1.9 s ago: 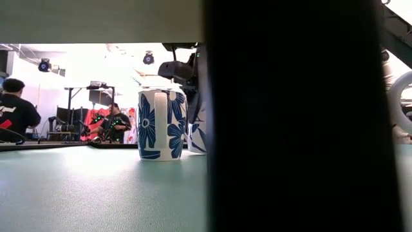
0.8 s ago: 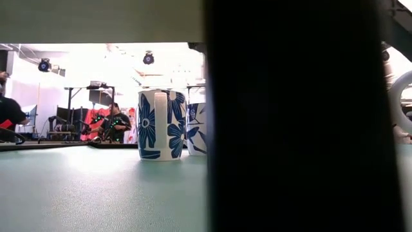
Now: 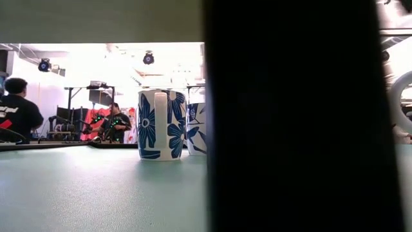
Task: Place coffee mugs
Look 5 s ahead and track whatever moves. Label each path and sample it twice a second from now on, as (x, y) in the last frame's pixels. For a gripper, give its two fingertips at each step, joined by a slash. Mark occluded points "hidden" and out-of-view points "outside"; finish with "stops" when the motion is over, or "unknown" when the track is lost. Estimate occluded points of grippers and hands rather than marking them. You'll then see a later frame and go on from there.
white mug with large blue flowers: (162, 125) (162, 125) (162, 125) (162, 125) (162, 125) (162, 125) (162, 125) (156, 125) (149, 125) stops
yellow mug: (411, 106) (411, 106) (411, 105) (411, 104) hidden hidden (218, 119) (212, 120) (204, 123) (199, 123) (200, 123)
right gripper: outside outside outside outside outside outside (217, 103)/(223, 103) (209, 104)/(214, 104) (201, 106)/(207, 106) (199, 99)/(212, 99) (206, 84)/(224, 84)

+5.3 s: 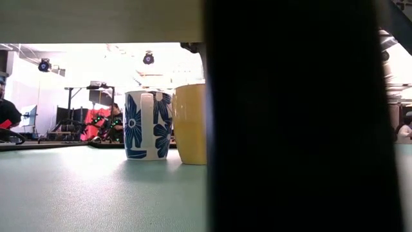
right gripper: (214, 74)/(231, 74) outside outside outside outside outside (389, 74)/(398, 74) outside outside outside (223, 96)/(234, 96)

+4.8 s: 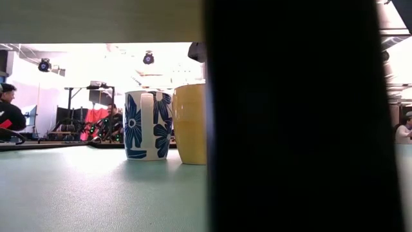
white mug with large blue flowers: (147, 125) (147, 125) (147, 125) (147, 125) (147, 125) (147, 125) (147, 125) (150, 122) (156, 113) (160, 54) (162, 10)
right gripper: (225, 100)/(233, 100) (219, 90)/(236, 90) outside outside outside outside outside outside outside outside outside
left gripper: outside outside outside outside (157, 53)/(162, 44) (150, 83)/(156, 77) (141, 108)/(145, 107) (141, 111)/(145, 111) (145, 102)/(149, 102) (146, 73)/(150, 73) outside

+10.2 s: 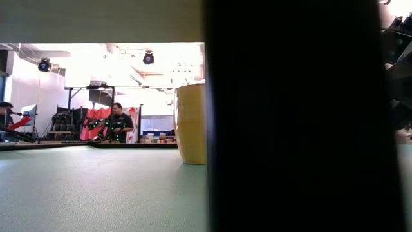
yellow mug: (202, 124) (202, 124) (202, 124) (202, 123) (202, 122) (202, 112) (200, 85) hidden hidden hidden hidden
left gripper: outside outside outside (185, 100)/(195, 99) (188, 108)/(193, 107) (188, 98)/(193, 96) (187, 71)/(191, 70) outside outside outside outside

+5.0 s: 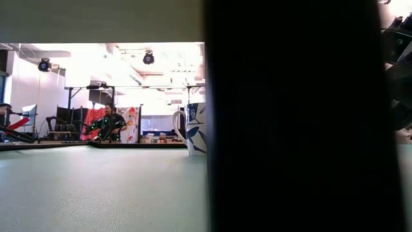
left gripper: outside outside outside outside outside outside outside outside (201, 80)/(206, 76) (210, 109)/(218, 106) (208, 119)/(213, 117)

